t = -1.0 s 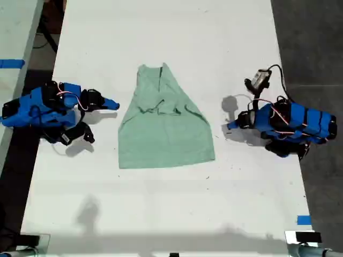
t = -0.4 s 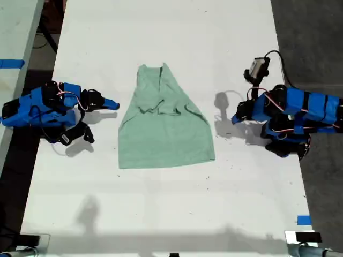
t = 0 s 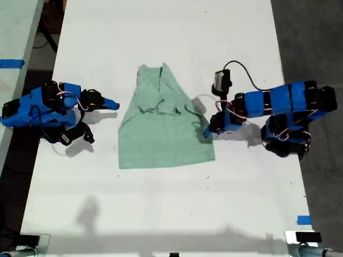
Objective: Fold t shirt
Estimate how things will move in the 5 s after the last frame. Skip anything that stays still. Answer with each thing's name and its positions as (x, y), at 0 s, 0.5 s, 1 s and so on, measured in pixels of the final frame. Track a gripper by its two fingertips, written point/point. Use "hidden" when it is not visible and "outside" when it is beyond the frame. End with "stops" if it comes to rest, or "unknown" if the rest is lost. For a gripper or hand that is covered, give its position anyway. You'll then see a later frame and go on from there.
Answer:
green t-shirt: (164, 127) (165, 128) (173, 130) (168, 128) (162, 128) stops
robot's right gripper: (218, 132)/(209, 133) (213, 138)/(210, 138) (216, 134)/(215, 134) (193, 131)/(192, 131) (176, 143)/(171, 145) (190, 137)/(182, 140) (227, 134)/(226, 134) stops

